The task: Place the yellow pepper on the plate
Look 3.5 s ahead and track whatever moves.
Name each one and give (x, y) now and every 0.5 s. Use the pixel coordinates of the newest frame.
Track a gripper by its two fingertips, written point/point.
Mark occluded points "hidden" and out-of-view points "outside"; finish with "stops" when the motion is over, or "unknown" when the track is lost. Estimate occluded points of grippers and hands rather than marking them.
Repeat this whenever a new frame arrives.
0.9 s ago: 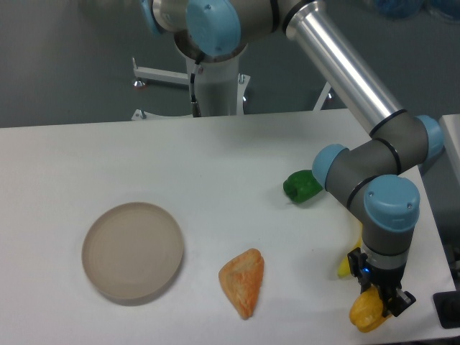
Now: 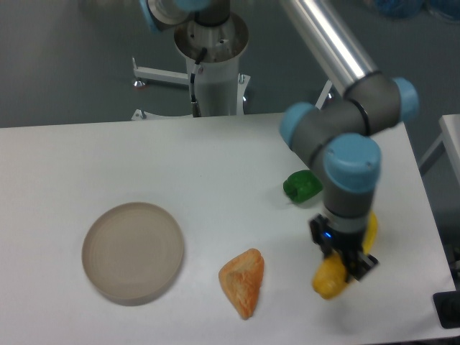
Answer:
yellow pepper: (332, 277) (239, 244) (153, 237) (124, 239) (122, 242) stops
gripper: (350, 278)/(335, 265) (259, 229)/(243, 221) (155, 226)/(138, 222) (129, 232)/(114, 228) (131, 235)/(116, 230) (134, 237)/(114, 231) (149, 237)/(112, 227) (230, 233)/(191, 220)

